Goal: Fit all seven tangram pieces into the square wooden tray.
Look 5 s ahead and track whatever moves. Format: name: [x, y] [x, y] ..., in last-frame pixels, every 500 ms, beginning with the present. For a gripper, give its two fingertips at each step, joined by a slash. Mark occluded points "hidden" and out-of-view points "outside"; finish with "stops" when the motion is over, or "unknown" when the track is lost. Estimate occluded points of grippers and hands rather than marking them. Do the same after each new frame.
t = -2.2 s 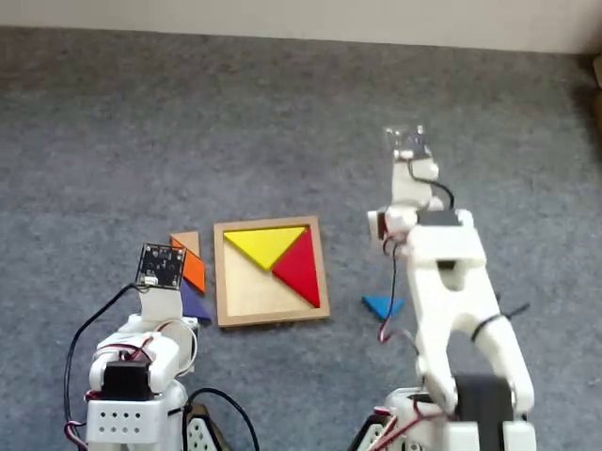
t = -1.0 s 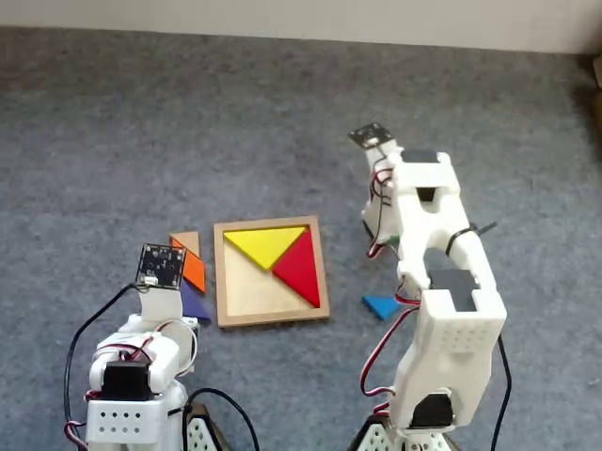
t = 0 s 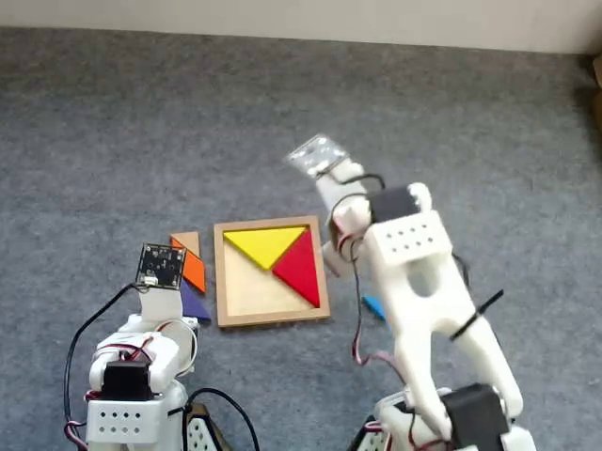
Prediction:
green square piece: hidden hidden [272, 285] hidden [270, 296] [267, 296] [262, 295] [260, 295] [260, 293] [264, 283] [264, 283]
right gripper: [350, 272]/[376, 256] [312, 284]/[337, 266] [275, 296]/[298, 277] [263, 302]/[287, 282] [271, 303]/[295, 283] [275, 303]/[296, 287] [277, 304]/[293, 291] [272, 301]/[284, 292] [271, 296]/[280, 290] [294, 287]/[301, 282] [327, 287]/[335, 283]

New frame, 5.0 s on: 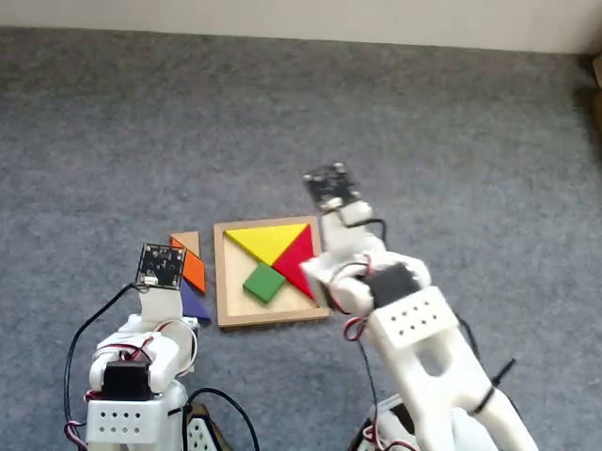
small blue triangle: hidden hidden hidden hidden hidden hidden [403, 310] [406, 326] hidden [391, 320] hidden
right gripper: [327, 287]/[335, 283] [374, 305]/[384, 303] [369, 336]/[397, 314] [374, 326]/[403, 304] [379, 317]/[409, 295] [384, 310]/[412, 291] [389, 309]/[415, 291] [392, 316]/[419, 296] [398, 342]/[424, 321] [400, 351]/[425, 330] [389, 336]/[419, 318]

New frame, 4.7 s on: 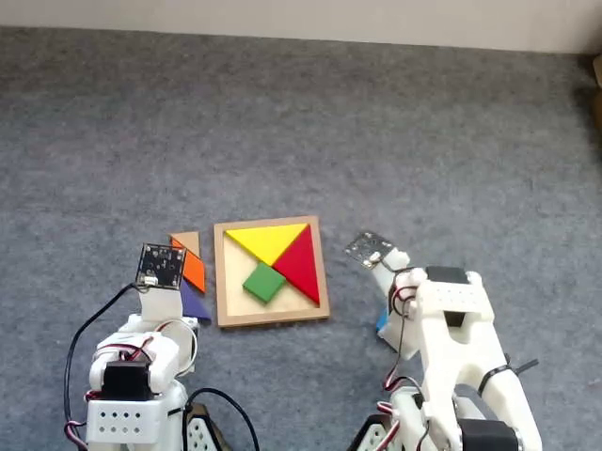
small blue triangle: [391, 320] hidden [398, 319] [401, 322] [401, 323] [380, 306] [320, 305] [299, 302] [297, 298] stops
right gripper: [399, 350]/[424, 329] [382, 327]/[415, 310] [373, 324]/[413, 307] [372, 323]/[414, 311] [385, 321]/[414, 315] [365, 310]/[389, 297] [308, 312]/[324, 292] [289, 309]/[303, 288] [290, 299]/[305, 279] [289, 290]/[305, 272] [296, 296]/[312, 279]

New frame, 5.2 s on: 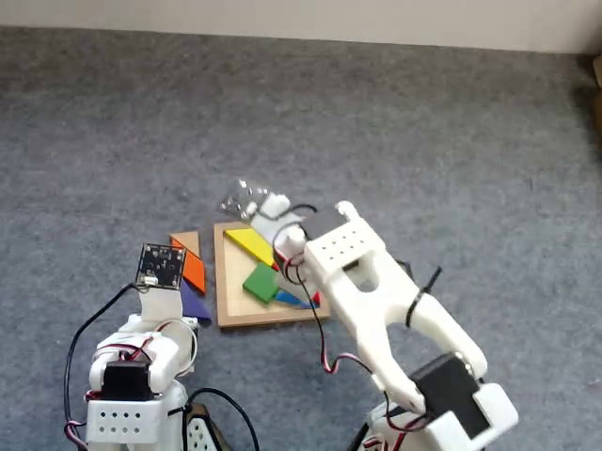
left gripper: [167, 331]/[175, 331] [167, 331]/[175, 331] [167, 331]/[175, 331] [167, 331]/[175, 331] [167, 331]/[175, 331] [167, 331]/[175, 331] [167, 331]/[175, 331] [160, 327]/[167, 327] [136, 309]/[144, 310] [121, 290]/[129, 292] [126, 288]/[135, 290]
right gripper: [301, 300]/[317, 283] [299, 303]/[315, 287] [313, 301]/[329, 286] [352, 314]/[369, 303] [377, 313]/[395, 306] [380, 306]/[395, 302] [386, 316]/[397, 314] [389, 323]/[398, 321] stops

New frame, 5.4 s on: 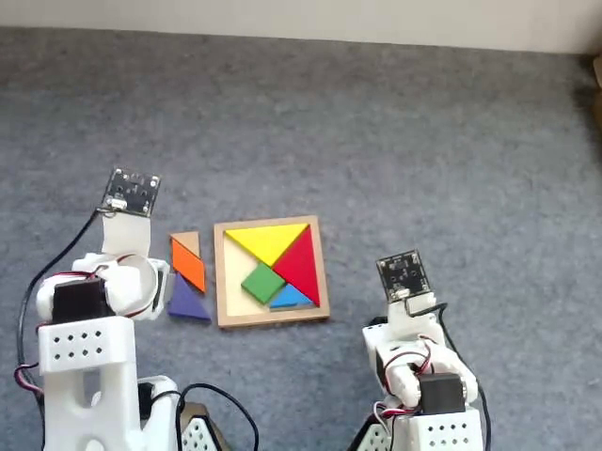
left gripper: [131, 287]/[140, 288] [123, 288]/[133, 290] [115, 289]/[126, 291] [110, 286]/[138, 290] [109, 287]/[143, 291] [109, 288]/[132, 291] [104, 281]/[124, 284] [95, 260]/[113, 263] [116, 274]/[150, 280] [146, 276]/[192, 282] [159, 266]/[204, 272]

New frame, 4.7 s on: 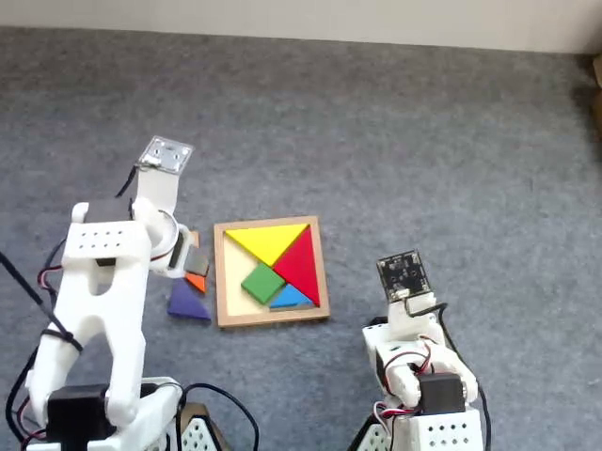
orange parallelogram: [188, 265] [188, 266] [188, 268] [189, 272] [187, 278] [185, 282] [187, 278] [188, 275] [186, 277] [179, 274] [180, 260]
purple triangle: [186, 302] [186, 302] [185, 302] [183, 304] [180, 309] [179, 311] [180, 313] [179, 313] [173, 319] [166, 327] [166, 327]
small tan triangle: [188, 241] hidden hidden hidden hidden [197, 241] [201, 236] stops
left gripper: [156, 267]/[201, 272] [161, 265]/[205, 272] [166, 263]/[209, 272] [172, 261]/[210, 271] [169, 262]/[208, 272] [167, 280]/[208, 292] [175, 282]/[206, 291] [174, 275]/[207, 282] [171, 268]/[204, 273] [170, 261]/[197, 267] [172, 246]/[198, 253]

